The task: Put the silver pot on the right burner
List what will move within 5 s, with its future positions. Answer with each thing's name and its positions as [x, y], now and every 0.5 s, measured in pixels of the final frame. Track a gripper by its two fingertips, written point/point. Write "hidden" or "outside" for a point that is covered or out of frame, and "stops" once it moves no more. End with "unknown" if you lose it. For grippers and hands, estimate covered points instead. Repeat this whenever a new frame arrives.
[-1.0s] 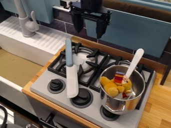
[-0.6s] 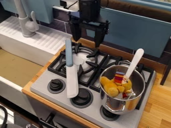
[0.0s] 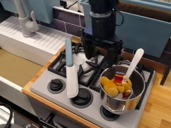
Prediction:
silver pot: [122, 89] [123, 89] [123, 89] [123, 89] [124, 90] [123, 84] [122, 73] [121, 62] [123, 62] [125, 63] [125, 63]
white plastic spoon: [130, 73] [132, 74] [138, 77] [139, 78] [139, 80] [136, 74] [132, 62] [128, 48] [129, 48] [129, 50] [128, 50]
yellow plush toy: [116, 85] [117, 86] [119, 87] [118, 88] [117, 89] [113, 84] [113, 74] [114, 64] [117, 64] stops
black robot gripper: [89, 59]/[110, 67] [96, 70]/[116, 79] [95, 72]/[113, 82] [96, 74]/[110, 83] [100, 78]/[107, 83] [100, 78]/[105, 80] [99, 73]/[105, 74] [100, 68]/[106, 66] [102, 67]/[108, 65] [104, 67]/[111, 65] [101, 65]/[111, 63]

